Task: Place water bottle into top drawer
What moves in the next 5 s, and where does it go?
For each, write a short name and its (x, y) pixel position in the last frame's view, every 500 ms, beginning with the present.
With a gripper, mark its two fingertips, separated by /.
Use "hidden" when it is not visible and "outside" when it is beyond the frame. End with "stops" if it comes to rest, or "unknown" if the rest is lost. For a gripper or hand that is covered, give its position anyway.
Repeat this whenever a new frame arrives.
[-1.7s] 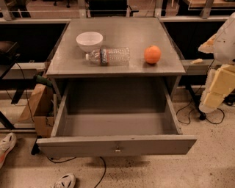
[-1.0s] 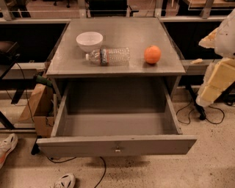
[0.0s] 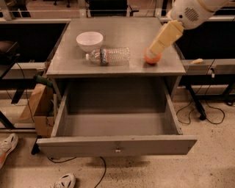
clear plastic water bottle: (109, 56) (109, 56) (109, 56) (109, 56) (109, 56) (109, 56) (109, 56) (108, 57) (106, 57) (105, 57) (104, 58)
robot gripper: (150, 56)/(163, 31) (123, 45)/(132, 29) (109, 44)/(117, 31) (103, 48)/(110, 36) (100, 54)/(107, 41) (98, 62)/(105, 47) (97, 69)/(104, 51) (101, 66)/(106, 52) (105, 64)/(108, 53) stops

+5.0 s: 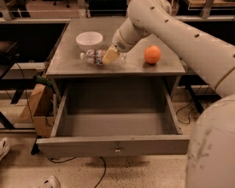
clear plastic water bottle: (104, 58) (107, 69) (109, 81) (109, 90) (106, 91) (105, 95) (104, 98) (103, 101) (104, 105) (105, 106) (106, 107)
robot gripper: (105, 63)/(108, 53) (108, 75)/(111, 64) (111, 87)/(114, 76) (111, 96)/(114, 85) (106, 96)/(110, 86) (105, 100)/(108, 90) (104, 103)/(107, 93) (104, 106)/(107, 96) (105, 109)/(108, 100) (106, 111)/(109, 101) (106, 112)/(109, 102)

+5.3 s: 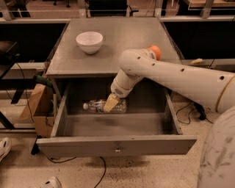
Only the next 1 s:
clear plastic water bottle: (105, 106) (111, 105) (121, 109)
robot gripper: (106, 111)/(109, 101) (107, 110)/(110, 99) (105, 116)/(110, 99)

